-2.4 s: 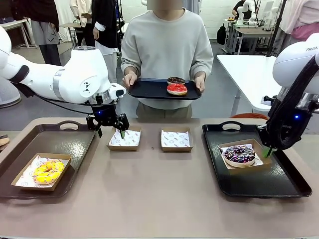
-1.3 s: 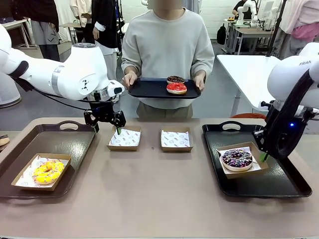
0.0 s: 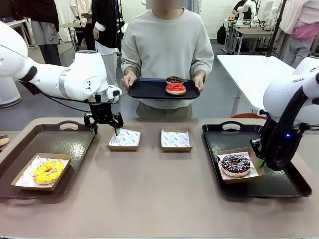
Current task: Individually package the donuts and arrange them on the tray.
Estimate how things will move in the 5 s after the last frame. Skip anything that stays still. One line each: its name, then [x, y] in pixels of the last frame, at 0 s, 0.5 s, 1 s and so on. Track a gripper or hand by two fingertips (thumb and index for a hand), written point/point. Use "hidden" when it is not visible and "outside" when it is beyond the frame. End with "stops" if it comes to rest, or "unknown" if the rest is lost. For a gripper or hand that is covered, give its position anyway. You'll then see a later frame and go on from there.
paper-lined cardboard box: [125, 138] [125, 138] [125, 138] [125, 138] [125, 137] [127, 128] [132, 111] [135, 103] stops
chocolate sprinkle donut: [175, 81] [175, 81] [174, 82] [174, 82] [175, 81] [175, 81] [174, 81] [174, 82] [168, 75] [153, 81] [136, 103]
hand on the left: [131, 85]/[128, 90] [131, 85]/[128, 90] [130, 85]/[127, 90] [130, 85]/[127, 90] [130, 85]/[127, 89] [135, 83]/[133, 86] [154, 78]/[159, 76] [166, 79]/[176, 77] [163, 75]/[178, 74] [144, 81]/[164, 79] [124, 103]/[150, 103]
robot's left gripper: [117, 135]/[97, 135] [118, 138]/[100, 138] [116, 138]/[106, 138] [112, 139]/[109, 139] [111, 138]/[111, 138] [112, 126]/[111, 126] [117, 106]/[117, 106] [120, 100]/[120, 100] stops
robot's right gripper: [259, 167]/[259, 167] [259, 168]/[259, 168] [263, 171]/[255, 169] [272, 171]/[250, 166] [277, 169]/[251, 161] [298, 164]/[281, 147] outside outside outside stops

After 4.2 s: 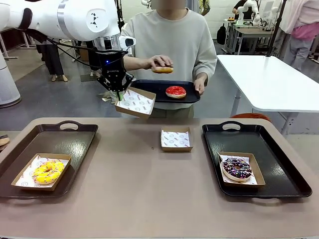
paper-lined cardboard box: [136, 103] [136, 104] [136, 104] [136, 104] [136, 104] [136, 104] [123, 98] [95, 94] [77, 104] [68, 113] [71, 123]
chocolate sprinkle donut: [162, 68] [146, 90] [137, 104] [138, 106] [138, 106] [138, 106] [127, 100] [100, 96] [81, 105] [72, 115] [75, 126]
hand on the left: [156, 68]/[172, 65] [136, 90]/[158, 89] [128, 94]/[147, 94] [131, 83]/[136, 85] [123, 85]/[123, 93] [123, 85]/[123, 94] [126, 85]/[124, 92] [131, 86]/[128, 90] stops
robot's left gripper: [121, 100]/[120, 100] [121, 100]/[120, 100] [120, 100]/[120, 100] [120, 100]/[120, 100] [120, 100]/[120, 100] [120, 100]/[120, 100] [114, 95]/[114, 95] [78, 91]/[77, 91] [61, 102]/[61, 102] [52, 111]/[52, 111] [56, 121]/[56, 121]
robot's right gripper: outside outside outside outside outside outside outside [291, 125]/[278, 103] [238, 123]/[220, 107] [229, 125]/[210, 113] [231, 124]/[212, 112]

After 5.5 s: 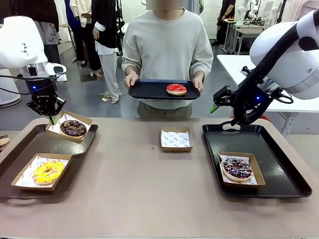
paper-lined cardboard box: [69, 126] [69, 126] [68, 129] [67, 132] [67, 134] [68, 136] [69, 137] [70, 137] stops
chocolate sprinkle donut: [73, 129] [73, 129] [72, 132] [70, 135] [70, 137] [71, 138] [72, 139] stops
robot's left gripper: [54, 124]/[54, 124] [54, 124]/[54, 124] [53, 129]/[53, 129] [52, 130]/[52, 130] [53, 132]/[52, 132] [53, 133]/[53, 133] [55, 134]/[54, 134] [56, 135]/[56, 135] [57, 135]/[56, 135] [57, 136]/[57, 136] [65, 135]/[49, 135]
robot's right gripper: [231, 125]/[211, 112] [231, 125]/[211, 113] [217, 123]/[195, 117] [204, 128]/[183, 125] [199, 136]/[179, 135] [199, 137]/[179, 136] [197, 138]/[178, 136] [197, 139]/[177, 136] [197, 139]/[177, 136] [198, 139]/[178, 136] [190, 140]/[184, 139]

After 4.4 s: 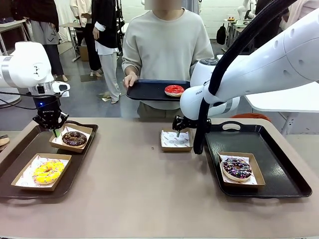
paper-lined cardboard box: [176, 139] [175, 139] [174, 139] [173, 139] [172, 138] [175, 126] [182, 113] [182, 109] [184, 110] stops
red glazed donut: [174, 91] [174, 90] [174, 90] [174, 90] [174, 89] [174, 89] [174, 88] [173, 87] [175, 79] [179, 96] [183, 107]
hand on the left: [131, 86]/[128, 90] [131, 86]/[127, 89] [131, 86]/[127, 89] [131, 85]/[127, 89] [131, 84]/[127, 88] [133, 80]/[128, 85] [142, 74]/[140, 79] [165, 87]/[181, 82] [167, 82]/[184, 76] [168, 99]/[188, 94] [170, 107]/[192, 100]
robot's left gripper: [57, 136]/[57, 136] [64, 136]/[51, 136] [67, 134]/[47, 135] [67, 134]/[46, 134] [67, 133]/[46, 134] [56, 120]/[37, 128] [13, 122]/[5, 139] outside outside stops
robot's right gripper: [197, 139]/[178, 136] [191, 140]/[183, 139] [188, 140]/[185, 140] [187, 140]/[187, 140] [186, 139]/[186, 139] [192, 125]/[192, 125] [198, 113]/[197, 113] [199, 108]/[199, 108] stops

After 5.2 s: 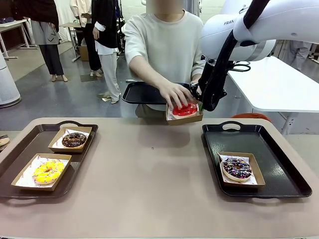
paper-lined cardboard box: [184, 112] [184, 112] [186, 112] [189, 113] [223, 104] [247, 105] [249, 120] [246, 128] [244, 130] [241, 134] [239, 138]
red glazed donut: [185, 111] [185, 111] [185, 111] [186, 113] [217, 103] [241, 104] [243, 120] [240, 128] [239, 131] [236, 134] [234, 138]
small black serving tray: [159, 93] [157, 94] [156, 95] [155, 93] [161, 92] [185, 86] [206, 79] [224, 77] [244, 79] [253, 83] [262, 88]
hand on the left: [171, 109]/[193, 100] [142, 98]/[148, 98] [123, 91]/[120, 96] [122, 90]/[118, 94] [127, 90]/[124, 94] [156, 87]/[154, 92] [189, 84]/[185, 89] [221, 86]/[216, 90] [255, 89]/[248, 93] [259, 93]/[255, 97] [263, 96]/[261, 101]
hand on the right: [192, 88]/[198, 94] [190, 91]/[195, 95] [189, 92]/[192, 96] [187, 91]/[191, 95] [192, 89]/[196, 93] [208, 79]/[207, 81] [218, 70]/[213, 71] [226, 68]/[220, 69] [235, 70]/[229, 71] [245, 73]/[240, 75] [254, 76]/[251, 79]
robot's right gripper: [201, 110]/[200, 110] [201, 110]/[200, 110] [201, 110]/[200, 110] [204, 111]/[203, 111] [243, 98]/[243, 98] [270, 98]/[270, 98] [265, 119]/[265, 119] [259, 130]/[259, 130] [259, 130]/[259, 130] [255, 135]/[254, 135] [257, 141]/[249, 139]

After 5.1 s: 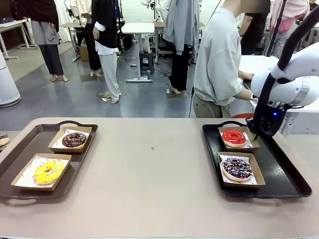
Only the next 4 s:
small black serving tray: [264, 89] [264, 90] [266, 90] [267, 90] [270, 91] stops
hand on the left: [264, 97]/[262, 102] [265, 98]/[263, 103] [268, 98]/[267, 102] [272, 98]/[271, 102] [277, 98]/[278, 102] [279, 98]/[279, 102] stops
robot's right gripper: [257, 140]/[249, 139] [259, 139]/[246, 138] [263, 138]/[243, 135] [266, 132]/[246, 127] [292, 115]/[284, 98] outside outside stops

